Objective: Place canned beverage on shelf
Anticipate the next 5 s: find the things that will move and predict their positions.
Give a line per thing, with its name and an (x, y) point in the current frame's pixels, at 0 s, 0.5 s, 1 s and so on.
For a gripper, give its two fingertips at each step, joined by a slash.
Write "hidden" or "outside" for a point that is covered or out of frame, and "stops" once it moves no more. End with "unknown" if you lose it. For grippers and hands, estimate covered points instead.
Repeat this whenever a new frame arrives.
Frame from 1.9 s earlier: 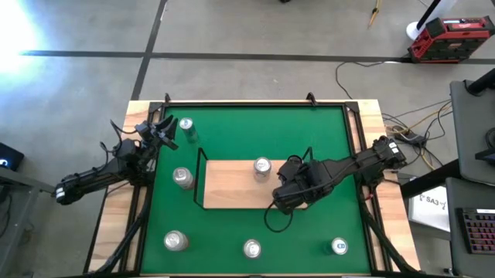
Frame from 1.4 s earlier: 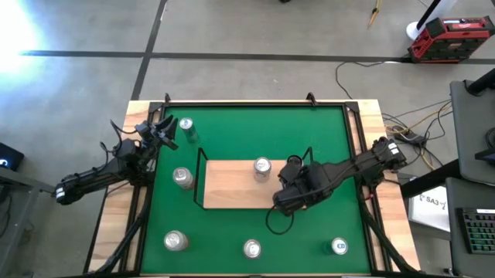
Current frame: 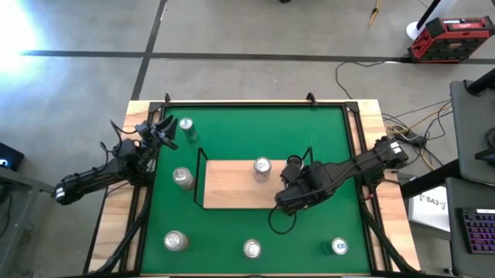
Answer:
robot's right gripper: (289, 194)/(299, 183) (289, 194)/(299, 183) (289, 194)/(300, 183) (289, 195)/(302, 182) (293, 185)/(305, 172) (280, 172)/(284, 154) (265, 163)/(265, 146) (266, 164)/(261, 147) (265, 167)/(261, 150) (265, 175)/(264, 157) (261, 175)/(261, 157)

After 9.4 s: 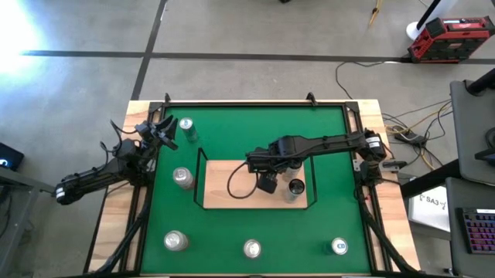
robot's right gripper: (264, 176)/(271, 160) (267, 179)/(275, 160) (277, 222)/(278, 197) (265, 260)/(258, 234) (256, 272)/(247, 247) (254, 266)/(247, 242) (254, 261)/(249, 238) (253, 262)/(247, 241) (253, 264)/(248, 244) (254, 267)/(249, 243) (251, 263)/(246, 240)

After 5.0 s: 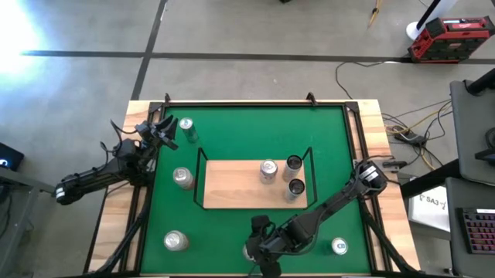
silver can: (251, 250) (255, 240) (262, 231) (271, 226) (273, 225) (272, 227) (272, 227) (272, 227) (272, 227) hidden hidden
robot's right gripper: (251, 263)/(246, 240) (248, 252)/(252, 235) (255, 240)/(264, 225) (264, 232)/(277, 222) (265, 230)/(279, 221) (263, 237)/(278, 221) (270, 250)/(276, 227) (274, 244)/(277, 221) (268, 244)/(267, 220) (268, 241)/(269, 222) (261, 233)/(271, 217)

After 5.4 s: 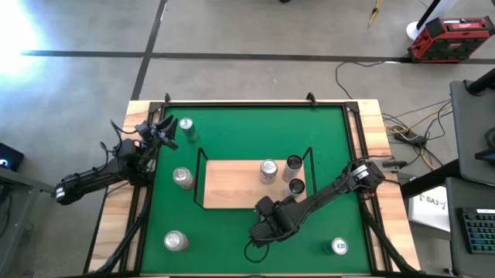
robot's right gripper: (260, 226)/(273, 214) (259, 230)/(271, 217) (260, 237)/(271, 221) (264, 238)/(272, 220) (265, 240)/(271, 220) (264, 238)/(269, 221) (262, 234)/(268, 219) (263, 216)/(272, 202) (263, 208)/(274, 196) (262, 204)/(274, 192) (261, 201)/(274, 189)

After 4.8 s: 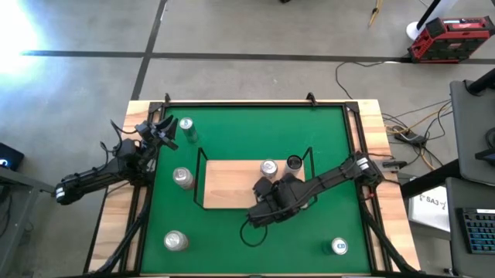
robot's right gripper: (262, 202)/(274, 190) (261, 201)/(273, 189) (260, 201)/(272, 188) (259, 202)/(271, 187) (260, 202)/(272, 185) (260, 200)/(273, 184) (261, 197)/(274, 180) (250, 211)/(255, 189) (252, 206)/(250, 185) (256, 202)/(255, 181) (262, 200)/(262, 179)

